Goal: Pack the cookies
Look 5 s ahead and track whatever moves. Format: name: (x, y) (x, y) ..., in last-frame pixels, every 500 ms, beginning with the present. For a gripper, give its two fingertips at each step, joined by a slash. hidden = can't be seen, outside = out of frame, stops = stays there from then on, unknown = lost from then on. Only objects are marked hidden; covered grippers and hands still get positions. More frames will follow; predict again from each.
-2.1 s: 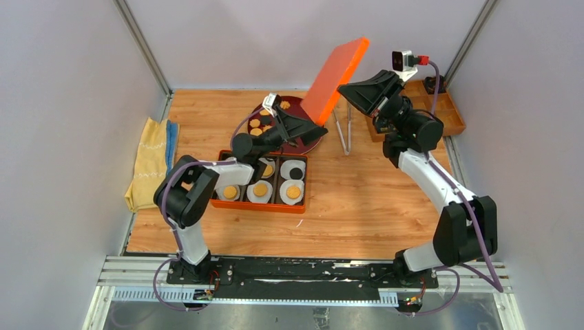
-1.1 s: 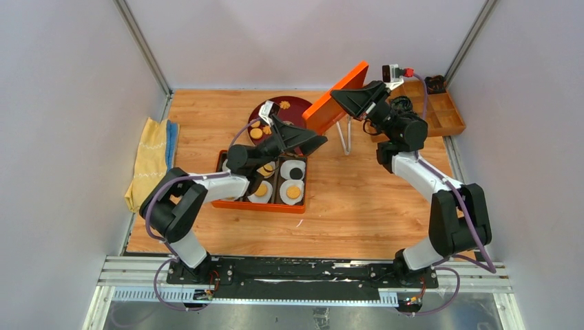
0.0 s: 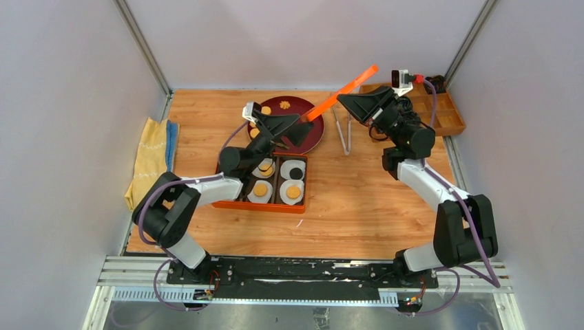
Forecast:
orange tin lid: (339, 94) (337, 99) (329, 91) (312, 105) (297, 97) (292, 106) (305, 102) (314, 94) (315, 88) (270, 156) (258, 159)
robot's left gripper: (312, 122)/(299, 114) (319, 115)/(307, 103) (302, 81)/(299, 79) (285, 98)/(283, 96) (271, 91)/(269, 89) (269, 102)/(268, 100) (277, 105)/(277, 102) (291, 142)/(297, 139) (236, 91)/(236, 91) (232, 132)/(232, 132) (232, 140)/(232, 140)
robot's right gripper: (338, 95)/(338, 95) (342, 111)/(342, 111) (342, 134)/(342, 134) (337, 140)/(330, 139) (321, 137)/(321, 142) (311, 125)/(312, 128) (318, 122)/(318, 123) (352, 83)/(352, 84) (340, 92)/(340, 94) (290, 156)/(291, 157) (279, 160)/(279, 161)

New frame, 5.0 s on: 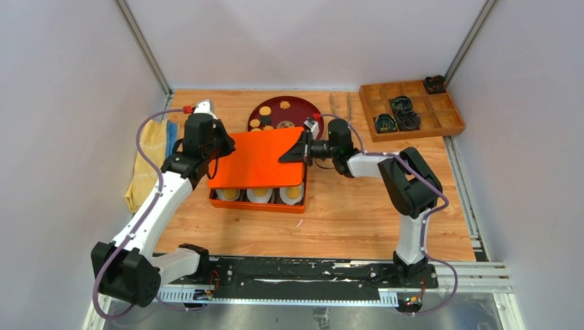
orange tin lid: (257, 159) (258, 167) (258, 170) (259, 172) (267, 175) (272, 176) (282, 175) (290, 174) stops
orange cookie tin with compartments: (260, 182) (260, 182) (260, 182) (263, 183) (268, 183) (273, 183) (283, 183) (291, 182) stops
robot's left gripper: (232, 141)/(232, 141) (234, 145)/(234, 145) (237, 148)/(237, 148) (239, 149)/(239, 149) (245, 162)/(245, 162) (251, 167)/(251, 167) (255, 168)/(255, 168) (259, 165)/(259, 165) (261, 165)/(261, 165) (263, 168)/(263, 168) (227, 149)/(227, 149)
robot's right gripper: (279, 160)/(279, 161) (282, 169)/(282, 170) (281, 172)/(281, 173) (281, 177)/(282, 178) (291, 179)/(292, 180) (294, 175)/(300, 182) (302, 172)/(316, 180) (309, 168)/(326, 173) (321, 168)/(341, 172) (343, 166)/(355, 167) (357, 175)/(357, 175)

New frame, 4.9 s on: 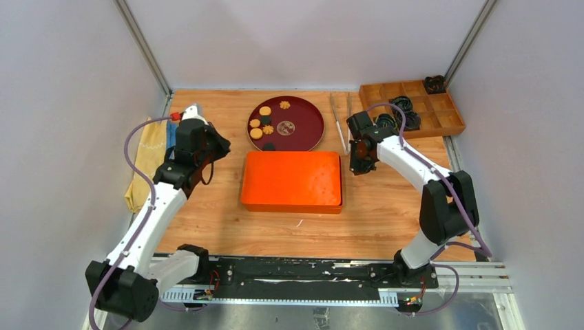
robot's left gripper: (228, 142)/(228, 142) (234, 186)/(234, 186) (246, 178)/(246, 177) (235, 173)/(235, 173) (239, 159)/(239, 159) (269, 165)/(269, 165) (277, 160)/(277, 160) (277, 162)/(277, 162) (267, 169)/(267, 169) (257, 167)/(258, 167) (262, 187)/(262, 187)
robot's right gripper: (357, 173)/(357, 173) (349, 185)/(349, 185) (340, 185)/(340, 185) (339, 186)/(339, 186) (347, 182)/(347, 182) (356, 160)/(356, 160) (335, 170)/(335, 170) (331, 197)/(331, 197) (334, 166)/(334, 166) (349, 152)/(349, 152) (338, 149)/(338, 149)

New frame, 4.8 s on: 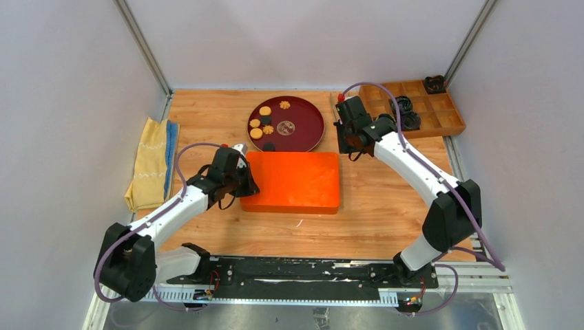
orange tin lid: (290, 180) (290, 180) (290, 180) (290, 180) (290, 183) (290, 193) stops
orange cookie tin with compartments: (290, 183) (290, 183) (290, 183) (290, 183) (290, 187) (290, 197) stops
dark red round plate with cookies: (286, 126) (286, 126) (286, 126) (286, 126) (286, 126) (286, 126) (286, 126) (286, 126) (293, 132) stops
robot's left gripper: (258, 190)/(258, 190) (266, 183)/(266, 183) (266, 183)/(266, 183) (268, 158)/(268, 157) (275, 151)/(275, 151) (269, 168)/(269, 168) (266, 157)/(266, 157) (258, 153)/(258, 153) (254, 167)/(254, 167) stops
robot's right gripper: (344, 148)/(344, 148) (332, 146)/(332, 146) (329, 156)/(329, 156) (322, 135)/(322, 135) (329, 146)/(329, 146) (335, 168)/(335, 168) (330, 148)/(330, 148) (316, 141)/(316, 141) (320, 151)/(320, 151) (319, 143)/(323, 143) (334, 128)/(340, 127)

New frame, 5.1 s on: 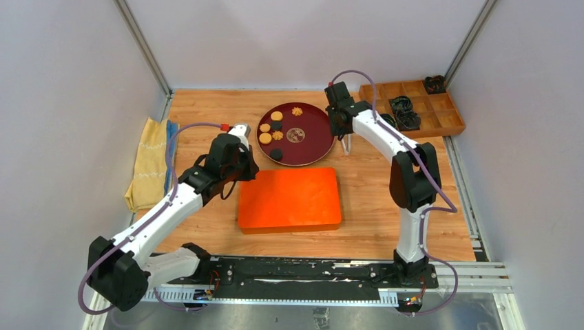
orange tin lid: (289, 197) (289, 197) (289, 197) (289, 197) (289, 197) (289, 197) (289, 197) (291, 197) (296, 196) (301, 195) (302, 195)
orange cookie tin with compartments: (289, 201) (289, 201) (289, 201) (289, 201) (289, 201) (289, 201) (289, 201) (291, 201) (296, 200) (301, 199) (302, 199)
metal tongs: (343, 124) (343, 124) (346, 128) (347, 142) (348, 155) (351, 159) stops
robot's left gripper: (257, 168)/(257, 168) (258, 167)/(258, 167) (258, 166)/(258, 166) (259, 167)/(259, 167) (260, 167)/(260, 167) (258, 166)/(258, 166) (226, 173)/(226, 173) (230, 199)/(230, 199) (245, 193)/(245, 193) (250, 180)/(250, 179) (240, 156)/(240, 156)
robot's right gripper: (337, 133)/(342, 132) (344, 143)/(348, 142) (345, 151)/(345, 151) (343, 163)/(343, 163) (344, 178)/(344, 178) (340, 181)/(351, 182) (343, 168)/(355, 169) (358, 161)/(371, 162) (361, 167)/(374, 168) (361, 175)/(373, 176) (364, 177)/(377, 178)

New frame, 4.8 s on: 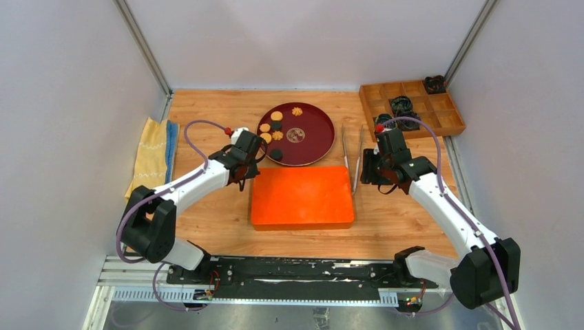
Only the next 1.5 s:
robot's left gripper: (249, 171)/(249, 171) (230, 140)/(230, 140) (236, 153)/(240, 153) (240, 153)/(243, 153)
robot's right gripper: (362, 178)/(374, 178) (367, 173)/(381, 173) (365, 156)/(384, 157) (364, 157)/(383, 157)

